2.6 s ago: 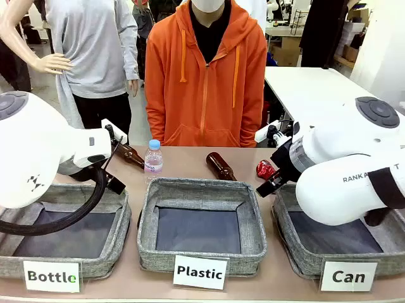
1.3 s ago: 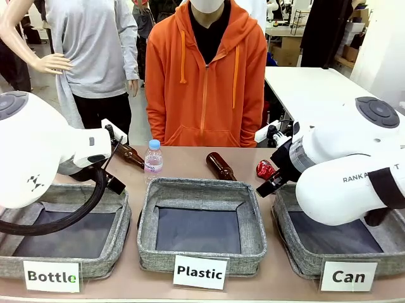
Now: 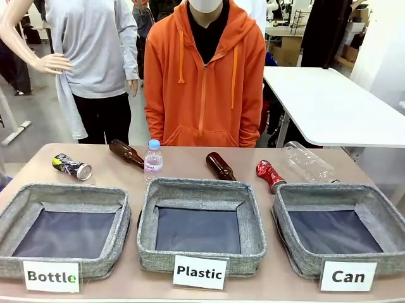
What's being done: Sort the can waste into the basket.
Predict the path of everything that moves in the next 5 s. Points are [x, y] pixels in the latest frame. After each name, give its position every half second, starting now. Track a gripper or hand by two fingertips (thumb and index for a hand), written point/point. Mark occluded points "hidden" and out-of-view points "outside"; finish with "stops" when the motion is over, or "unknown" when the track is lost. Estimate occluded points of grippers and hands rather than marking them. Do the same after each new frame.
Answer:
brown glass bottle: [127, 154] [127, 154] [127, 154] [127, 154] [126, 149] [115, 145] [92, 165] [87, 215] [94, 226] stops
right gripper: outside outside outside [327, 134]/[362, 134] [314, 141]/[349, 137] [293, 151]/[323, 141] [273, 156]/[296, 145] [267, 167]/[288, 155] [263, 177]/[282, 166] [260, 182]/[279, 171] [260, 183]/[277, 172]
hand on the left: outside [158, 145]/[152, 152] [149, 134]/[144, 140] [138, 141]/[133, 147] [132, 144]/[127, 152] [120, 138]/[113, 149] [100, 156]/[83, 169] [100, 209]/[70, 226] [102, 193]/[79, 210] [128, 153]/[118, 164] [154, 133]/[151, 139]

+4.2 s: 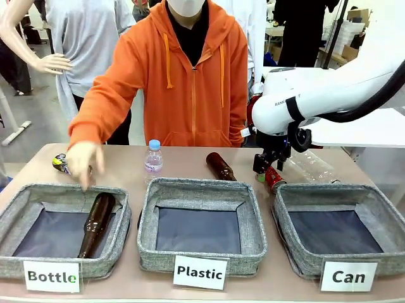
crushed red can: [270, 175] [270, 175] [270, 175] [269, 177] [284, 158] [302, 145] [318, 178] [334, 210] [332, 218] [327, 220] [327, 220]
large clear plastic bottle: [309, 165] [309, 165] [309, 165] [309, 165] [309, 165] [309, 165] [309, 165] [309, 165] [291, 155] [265, 145] [201, 181]
right gripper: [261, 181]/[280, 170] [260, 183]/[278, 171] [260, 184]/[277, 172] [263, 183]/[273, 172] [278, 166]/[287, 153] [298, 153]/[306, 138] [322, 174]/[324, 158] [346, 195]/[342, 178] [347, 191]/[343, 176] [345, 179]/[341, 169] [346, 133]/[342, 157]
hand on the left: [101, 172]/[85, 189] [145, 140]/[140, 147] outside outside outside outside outside outside outside outside outside
hand on the right: outside outside outside outside outside outside outside [294, 162]/[320, 161] [274, 149]/[303, 151] [249, 136]/[278, 140] [208, 170]/[225, 185]

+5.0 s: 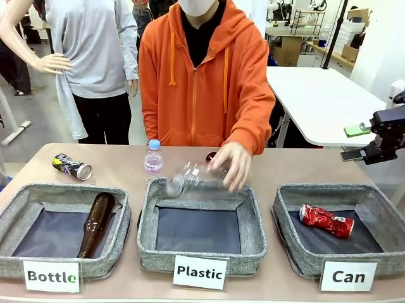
large clear plastic bottle: [201, 181] [197, 227] [198, 226] stops
small water bottle with blue cap: [153, 163] [153, 163] [153, 163] [153, 163] [153, 163] [153, 163] [153, 163] [153, 164] [159, 145] [177, 181] [182, 201]
left gripper: outside outside outside outside [51, 140]/[44, 134] [53, 140]/[46, 132] [54, 140]/[48, 130] [35, 136]/[27, 124] outside [11, 138]/[3, 132] [21, 136]/[15, 129]
right gripper: [346, 133]/[342, 157] [342, 145]/[340, 164] stops
hand on the left: outside outside outside outside outside outside outside [166, 162]/[148, 171] [172, 147]/[160, 151] [188, 186]/[180, 197] [191, 182]/[184, 194]
hand on the right: [208, 170]/[225, 185] [197, 229]/[210, 237] outside outside outside outside outside outside outside outside outside

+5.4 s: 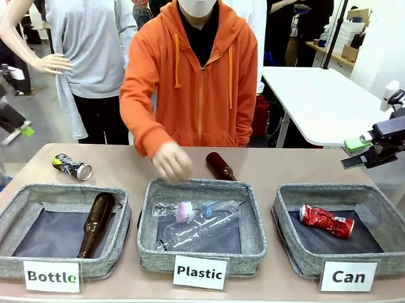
brown glass bottle: [221, 168] [221, 168] [221, 168] [221, 168] [221, 168] [221, 168] [221, 168] [221, 167] [217, 158] [190, 134] [146, 163]
black and yellow can: [72, 167] [72, 167] [72, 167] [72, 167] [72, 167] [72, 167] [72, 167] [73, 167] [69, 160] [51, 140] hidden
left gripper: [31, 134]/[27, 126] [42, 153]/[48, 139] [40, 160]/[62, 145] [44, 159]/[69, 144] [56, 166]/[77, 149] [62, 174]/[82, 158] [64, 175]/[81, 162] [66, 174]/[78, 161] [63, 169]/[72, 156] [46, 153]/[54, 139] outside
hand on the left: [190, 168]/[184, 179] outside outside outside outside outside outside outside [180, 135]/[175, 142] [192, 124]/[182, 138] [154, 152]/[136, 163]
hand on the right: outside outside outside outside outside outside [224, 146]/[239, 159] [219, 150]/[238, 166] [211, 147]/[230, 167] [200, 115]/[203, 132] [199, 110]/[197, 125]

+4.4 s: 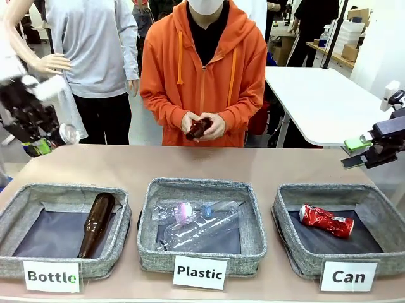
brown glass bottle: [199, 128] [155, 157] [110, 186] [66, 215] [73, 223] [76, 226] stops
black and yellow can: [51, 140] hidden hidden hidden hidden hidden [101, 123] [266, 142] [331, 194] [335, 206] [335, 234]
left gripper: [46, 153]/[54, 139] outside outside outside outside outside [98, 139]/[110, 118] [269, 157]/[267, 140] [332, 208]/[326, 193] [338, 215]/[332, 199] [338, 218]/[331, 199]
right gripper: [345, 145]/[342, 164] [345, 145]/[342, 164] [345, 145]/[342, 164] [345, 145]/[342, 164] [345, 145]/[342, 164] [345, 145]/[342, 164] [353, 148]/[351, 166] [384, 157]/[385, 174] outside outside outside
hand on the left: [200, 118]/[191, 133] [162, 147]/[145, 158] [124, 175]/[100, 184] [86, 204]/[54, 209] [96, 174]/[75, 174] outside outside outside outside outside outside
hand on the right: [201, 116]/[204, 134] [199, 111]/[198, 126] [198, 106]/[192, 119] [196, 100]/[187, 111] [194, 101]/[185, 110] [188, 103]/[180, 111] [180, 106]/[175, 112] [180, 108]/[176, 114] [180, 108]/[177, 114] outside outside

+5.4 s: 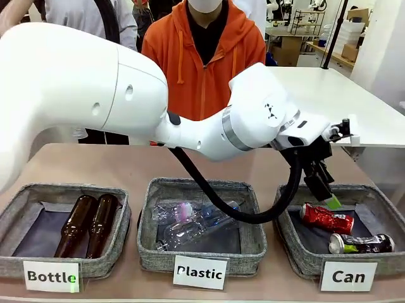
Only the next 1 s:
left gripper: [337, 207]/[331, 185] [299, 148]/[289, 131] [187, 116]/[174, 124]

